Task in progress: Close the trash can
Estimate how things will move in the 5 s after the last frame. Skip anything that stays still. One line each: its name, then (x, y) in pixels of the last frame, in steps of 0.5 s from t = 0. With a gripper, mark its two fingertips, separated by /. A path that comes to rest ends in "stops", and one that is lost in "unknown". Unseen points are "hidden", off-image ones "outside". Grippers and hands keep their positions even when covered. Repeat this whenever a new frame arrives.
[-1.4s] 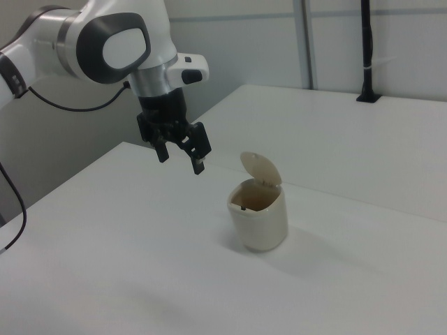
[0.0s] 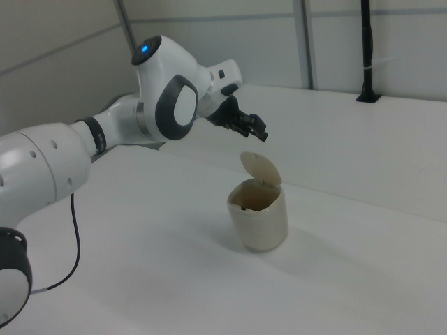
beige trash can lid: (261, 169) (260, 171) (258, 174) (257, 184) (255, 195) stops
gripper: (266, 138)/(249, 134) (261, 145)/(259, 144) (260, 167)/(260, 167) (251, 191)/(251, 191) (248, 206)/(248, 206) (248, 207)/(248, 207) (239, 182)/(227, 180) (220, 189)/(191, 184) (215, 192)/(184, 186) (218, 194)/(188, 187) (222, 195)/(192, 189)

